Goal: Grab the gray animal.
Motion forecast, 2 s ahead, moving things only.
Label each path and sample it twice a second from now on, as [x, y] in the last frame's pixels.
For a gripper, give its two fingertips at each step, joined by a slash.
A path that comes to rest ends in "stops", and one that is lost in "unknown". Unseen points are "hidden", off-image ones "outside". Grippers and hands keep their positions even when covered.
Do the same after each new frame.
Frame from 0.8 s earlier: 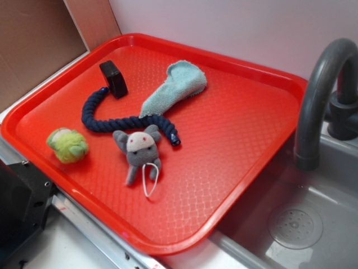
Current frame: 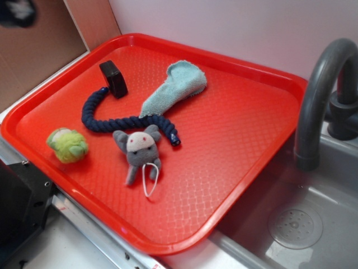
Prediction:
robot's right gripper: outside/[26, 32] [70, 90]/[117, 89] [111, 134]/[157, 134] [125, 160]/[169, 163] [133, 165]/[168, 168]

